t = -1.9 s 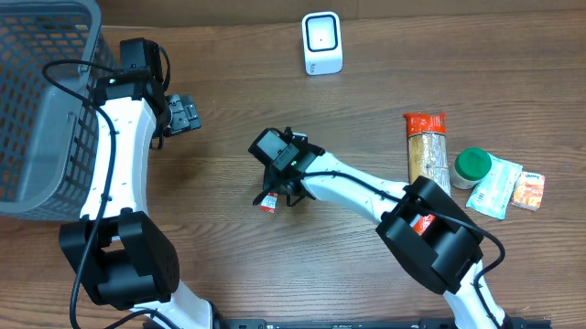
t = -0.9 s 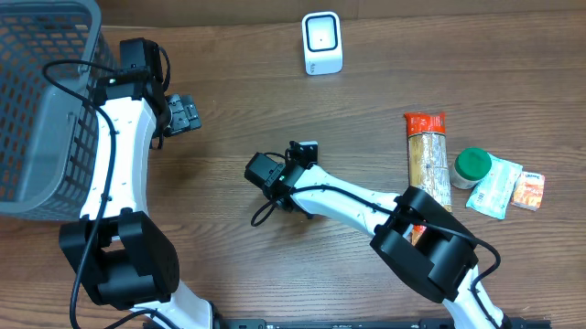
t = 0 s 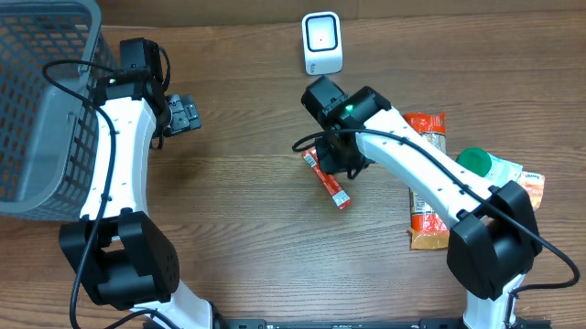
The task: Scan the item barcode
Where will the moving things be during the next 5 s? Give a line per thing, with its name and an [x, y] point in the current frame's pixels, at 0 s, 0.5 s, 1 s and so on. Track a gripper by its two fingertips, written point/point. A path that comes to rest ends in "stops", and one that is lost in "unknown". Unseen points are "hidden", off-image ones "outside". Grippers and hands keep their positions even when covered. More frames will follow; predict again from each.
red stick sachet: [327, 177] [327, 177] [327, 177] [332, 178] [331, 179] [328, 153] [330, 148] [332, 143] hidden hidden hidden
right gripper: [328, 166]/[353, 157] [328, 175]/[351, 166] [328, 185]/[349, 175] [331, 187]/[342, 184] [327, 186]/[336, 186] [324, 163]/[333, 163] [326, 158]/[335, 158] [328, 154]/[337, 154] [334, 142]/[343, 142] [344, 116]/[353, 116] [353, 74]/[361, 72]

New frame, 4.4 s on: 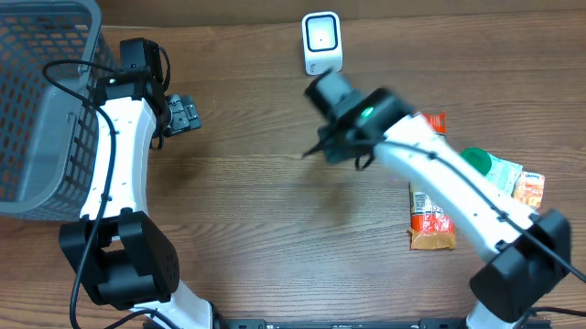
red stick sachet: hidden hidden hidden [356, 35] [353, 46] [351, 49] [339, 45] [332, 50] [350, 41] [377, 59] [385, 118]
right gripper: [342, 124]/[352, 124] [351, 82]/[360, 81] [357, 49]/[365, 46] [356, 42]/[362, 37] [353, 54]/[359, 49] [352, 56]/[357, 51] [343, 52]/[347, 47] [338, 58]/[343, 52] [352, 48]/[357, 43] [371, 56]/[380, 55] [379, 118]/[389, 119]

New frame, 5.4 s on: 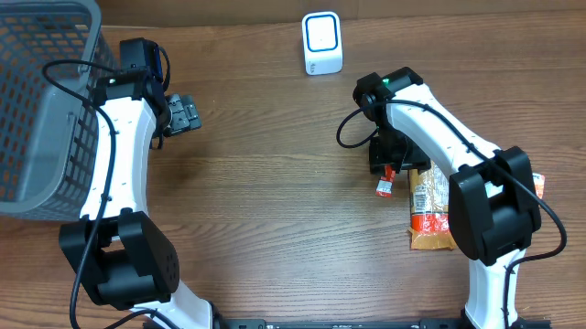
right gripper: [385, 167]/[396, 170] [380, 164]/[403, 168] [378, 151]/[415, 158] [370, 134]/[414, 142] [370, 134]/[414, 142] [370, 134]/[414, 142] [370, 135]/[414, 142] [379, 124]/[419, 137] [424, 86]/[453, 119] [477, 128]/[522, 145] [525, 169]/[584, 169]

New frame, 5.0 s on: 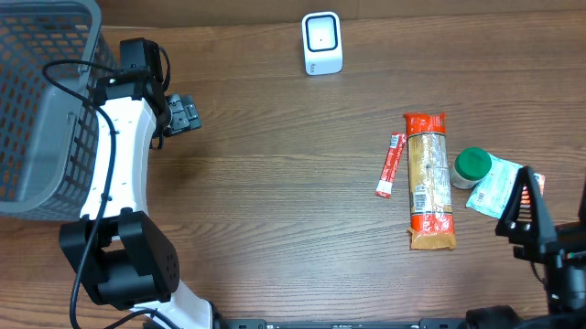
left gripper: [148, 126]/[195, 116] [148, 126]/[195, 116] [148, 126]/[195, 116] [148, 126]/[195, 116] [148, 126]/[195, 116] [148, 126]/[195, 116] [148, 126]/[195, 116] [135, 139]/[195, 127] [121, 153]/[194, 139] [118, 185]/[189, 171] [121, 187]/[193, 185]
right gripper: [526, 166]/[584, 169] [499, 186]/[567, 170] [464, 180]/[524, 168] [443, 183]/[495, 179] stops

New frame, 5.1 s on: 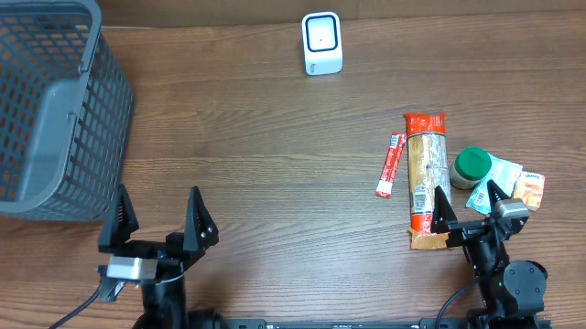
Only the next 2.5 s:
left gripper: [122, 185]/[195, 186] [154, 182]/[213, 180] [168, 186]/[224, 184] [175, 190]/[232, 189] stops

